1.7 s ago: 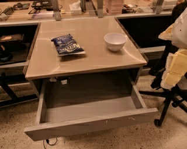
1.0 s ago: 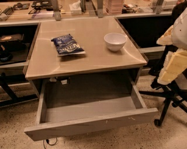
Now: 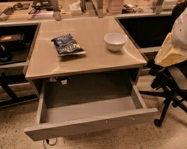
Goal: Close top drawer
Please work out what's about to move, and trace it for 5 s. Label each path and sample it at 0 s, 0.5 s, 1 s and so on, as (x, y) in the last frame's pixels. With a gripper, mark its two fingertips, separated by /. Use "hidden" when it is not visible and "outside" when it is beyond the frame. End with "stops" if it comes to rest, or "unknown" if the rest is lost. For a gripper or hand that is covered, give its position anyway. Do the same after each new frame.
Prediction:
grey wooden top drawer: (90, 104) (90, 104) (90, 104) (90, 104) (90, 104) (90, 104) (90, 104) (90, 104) (90, 104) (90, 104) (89, 100)
robot gripper with yellow fingers: (157, 64)/(155, 61) (163, 82)/(161, 79) (161, 96)/(160, 93) (156, 107)/(155, 104) (151, 119)/(151, 116) (145, 123)/(144, 120) (138, 127)/(138, 125) (135, 125)/(135, 123) (134, 125)/(134, 122) (135, 125)/(135, 122) (135, 134)/(135, 114)

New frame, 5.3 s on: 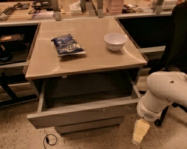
grey wooden top drawer: (89, 95) (88, 94) (88, 94) (88, 94) (88, 94) (88, 90) (87, 89) (87, 89) (87, 86) (86, 83) (86, 83)
robot gripper with yellow fingers: (135, 143)/(136, 106) (135, 138)/(136, 110) (134, 134)/(136, 115) (132, 122)/(132, 118) (125, 109)/(125, 107) (124, 107)/(124, 105) (124, 107)/(124, 105) (124, 111)/(124, 102) (124, 119)/(125, 95) (124, 121)/(125, 93) (124, 115)/(124, 99)

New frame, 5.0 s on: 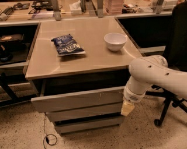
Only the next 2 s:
robot gripper with yellow fingers: (124, 115)/(124, 99) (122, 107)/(122, 101) (119, 98)/(119, 96) (117, 95)/(117, 92) (117, 94)/(117, 92)

